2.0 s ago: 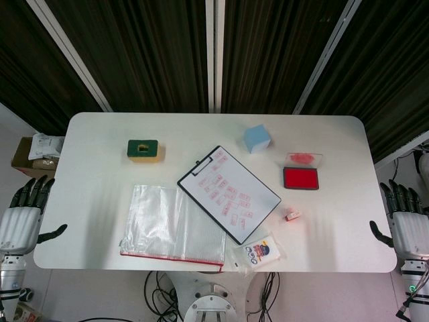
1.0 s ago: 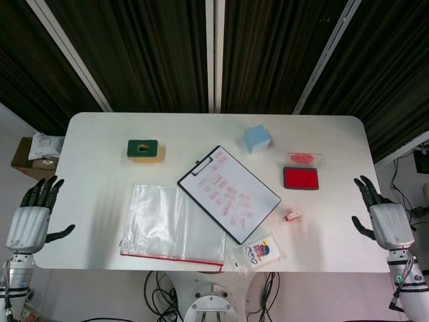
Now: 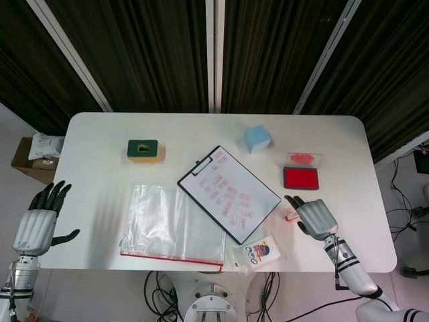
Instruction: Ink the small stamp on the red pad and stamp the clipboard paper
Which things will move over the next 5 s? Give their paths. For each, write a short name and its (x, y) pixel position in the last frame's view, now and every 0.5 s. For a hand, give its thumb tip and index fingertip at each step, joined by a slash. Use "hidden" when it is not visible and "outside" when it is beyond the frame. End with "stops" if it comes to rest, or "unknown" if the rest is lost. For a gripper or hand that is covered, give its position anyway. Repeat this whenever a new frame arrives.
small pink stamp: (292, 216) (292, 216) (292, 216) (292, 216) (292, 216) (293, 214) (296, 209) (312, 181) (308, 176) (305, 176) (303, 174)
right robot hand: (298, 223)/(286, 197) (297, 222)/(288, 201) (295, 221)/(287, 205) (294, 220)/(288, 208) (294, 219)/(289, 210) (294, 217)/(291, 210) (298, 212)/(296, 204) (313, 185)/(312, 176) (309, 180)/(306, 170) (306, 179)/(303, 170) (304, 178)/(302, 169)

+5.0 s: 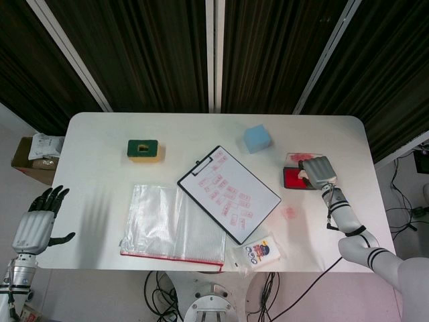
small pink stamp: (303, 174) (303, 173) (285, 168) (253, 169) (233, 170) (223, 172) (223, 172) (223, 172) (225, 173) (223, 172) (220, 165)
left robot hand: (74, 233)/(68, 189) (74, 233)/(68, 188) (74, 234)/(68, 190) (71, 236)/(64, 192) (69, 236)/(63, 191) (63, 235)/(55, 190) (61, 235)/(52, 191) stops
right robot hand: (304, 178)/(302, 169) (304, 177)/(301, 168) (287, 172)/(284, 163) (255, 172)/(249, 164) (235, 172)/(228, 165) (225, 174)/(218, 167) (225, 174)/(218, 167) (225, 174)/(218, 167) (227, 175)/(220, 168) (225, 174)/(218, 167) (223, 166)/(216, 159)

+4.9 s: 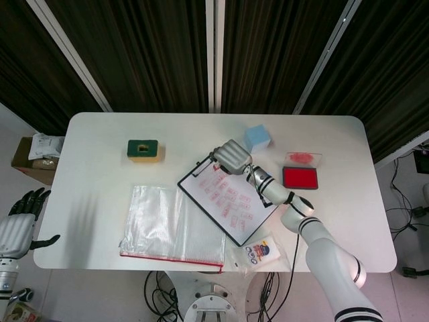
small pink stamp: (219, 166) (227, 160) (262, 198) (280, 212) (289, 211) stops
left robot hand: (60, 235)/(50, 191) (62, 236)/(54, 191) (71, 238)/(66, 193) (73, 241)/(68, 196) (76, 241)/(72, 197) (78, 241)/(74, 197) (78, 241)/(74, 197) (77, 240)/(74, 197) (77, 240)/(74, 197) (77, 240)/(73, 197) (74, 235)/(68, 192)
right robot hand: (221, 167)/(214, 160) (230, 162)/(224, 155) (266, 201)/(259, 193) (282, 215)/(276, 207) (292, 214)/(286, 207) (292, 216)/(286, 209) (291, 217)/(285, 209) (291, 217)/(285, 210) (292, 217)/(284, 210) (298, 216)/(283, 201) (348, 217)/(343, 187)

